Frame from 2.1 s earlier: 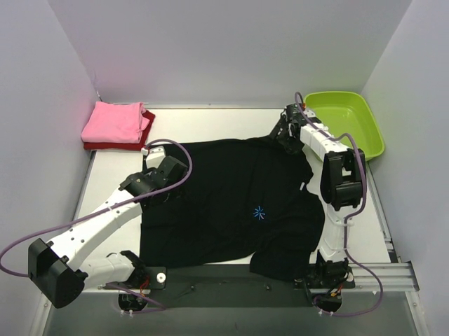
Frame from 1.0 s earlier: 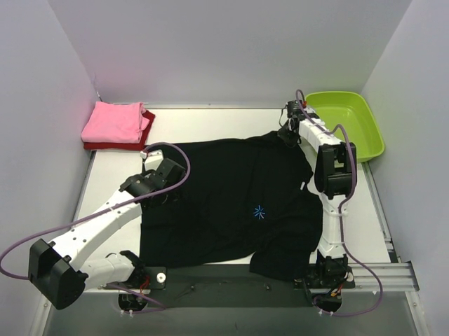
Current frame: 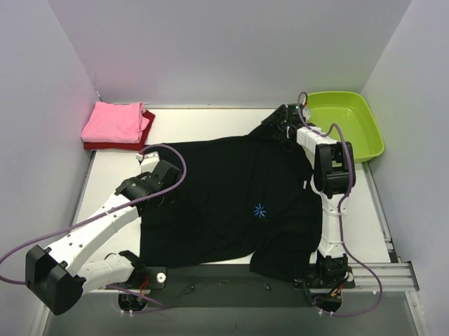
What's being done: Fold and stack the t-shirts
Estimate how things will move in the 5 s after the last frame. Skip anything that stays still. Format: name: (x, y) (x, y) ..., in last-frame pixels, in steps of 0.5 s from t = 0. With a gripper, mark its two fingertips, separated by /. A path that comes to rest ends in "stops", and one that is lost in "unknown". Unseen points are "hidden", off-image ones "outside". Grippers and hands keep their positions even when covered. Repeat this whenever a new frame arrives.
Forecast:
right gripper: (262, 123)/(274, 133) (264, 125)/(277, 136) (266, 130)/(279, 140) (265, 127)/(279, 137) (265, 129)/(281, 143) (266, 133)/(283, 147) (268, 134)/(284, 147) (270, 133)/(283, 143) (264, 121)/(273, 128) (247, 114)/(257, 122) (243, 116)/(260, 126)

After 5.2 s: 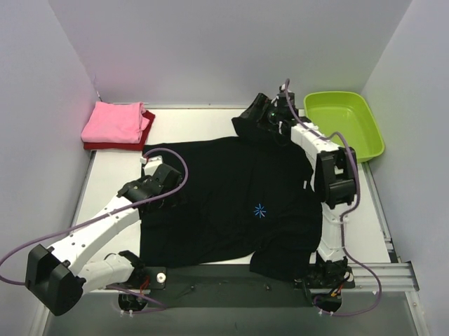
black t-shirt with blue star logo: (233, 198) (233, 198) (233, 198) (233, 198) (233, 198) (232, 195) (232, 190) (232, 185) (232, 182) stops
left gripper: (170, 209)/(184, 201) (159, 194)/(184, 183) (150, 178)/(185, 163) (152, 172)/(186, 157) (154, 165)/(187, 151) (155, 159)/(187, 146) (157, 149)/(188, 138) (158, 141)/(188, 131) (157, 137)/(187, 126) (153, 135)/(174, 118) (143, 161)/(161, 138)
right gripper: (242, 116)/(261, 128) (252, 138)/(277, 146) (258, 162)/(288, 166) (258, 155)/(288, 159) (259, 147)/(288, 151) (261, 143)/(290, 149) (265, 136)/(293, 144) (268, 129)/(295, 139) (272, 121)/(298, 136) (269, 122)/(292, 134) (262, 151)/(282, 159)

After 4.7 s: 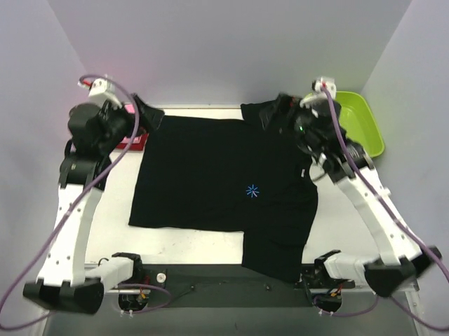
left gripper: (149, 134)/(164, 113) (137, 186)/(158, 162) (126, 233)/(152, 205) (126, 234)/(148, 206) (124, 232)/(138, 208) (127, 229)/(138, 208) (130, 226)/(138, 208) (133, 223)/(138, 209) (128, 233)/(142, 207) (129, 237)/(144, 211) (129, 237)/(144, 212)
right gripper: (264, 126)/(284, 133) (261, 174)/(280, 183) (258, 216)/(276, 227) (255, 217)/(274, 228) (256, 218)/(273, 231) (256, 219)/(273, 232) (256, 220)/(272, 232) (255, 220)/(272, 233) (252, 222)/(269, 234) stops

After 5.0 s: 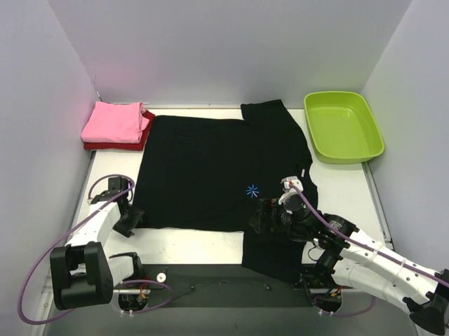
left gripper: (129, 237)/(144, 212) (127, 230)/(140, 207) (132, 221)/(141, 203) (136, 212)/(142, 201) (142, 212)/(146, 204) (147, 212)/(149, 207) (149, 211)/(150, 207) (148, 210)/(149, 206) (148, 209)/(149, 204) (147, 205)/(148, 201) (146, 202)/(147, 198)
right gripper: (250, 223)/(267, 234) (250, 223)/(267, 234) (250, 223)/(267, 234) (262, 234)/(284, 240) (270, 247)/(294, 252) (273, 253)/(299, 257) (265, 242)/(295, 246) (256, 233)/(289, 236) (254, 227)/(289, 230) (250, 215)/(283, 217) (245, 205)/(276, 207)

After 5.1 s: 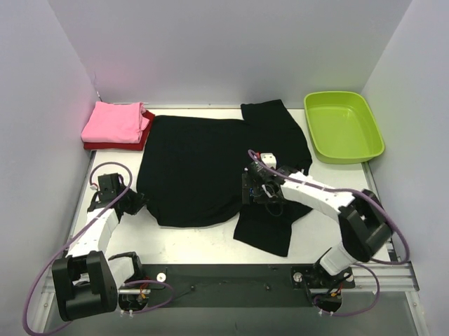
black t-shirt with blue star logo: (231, 174) (231, 174) (231, 174) (231, 174) (231, 174) (231, 174) (230, 172) (230, 170) (231, 167) (231, 163) (231, 160)
left gripper: (146, 202)/(147, 198) (145, 200)/(146, 196) (147, 201)/(147, 197) (146, 200)/(147, 197) (146, 200)/(146, 197) (143, 200)/(144, 197) (140, 201)/(141, 198) (135, 201)/(136, 198) (133, 199)/(133, 196) (134, 196)/(135, 194) (133, 194)/(134, 191)
right gripper: (245, 204)/(275, 206) (263, 228)/(289, 230) (273, 250)/(296, 253) (275, 254)/(292, 256) (277, 255)/(287, 257) (285, 247)/(290, 249) (297, 232)/(301, 236) (311, 221)/(313, 226) (319, 209)/(321, 213) (315, 188)/(317, 193) (310, 171)/(311, 176)

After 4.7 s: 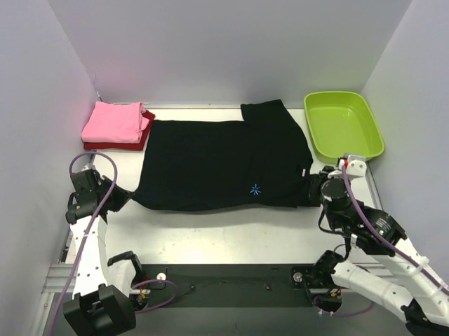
left gripper: (134, 195)/(135, 192) (132, 193)/(133, 190) (131, 192)/(132, 189) (134, 190)/(135, 188) (136, 186)/(137, 183) (138, 181)/(139, 179) (139, 177)/(140, 173) stops
right gripper: (310, 176)/(311, 181) (309, 167)/(311, 173) (309, 165)/(310, 170) (302, 156)/(303, 161) (296, 150)/(298, 155) (290, 144)/(292, 148) (282, 140)/(285, 144) (277, 140)/(281, 144) stops

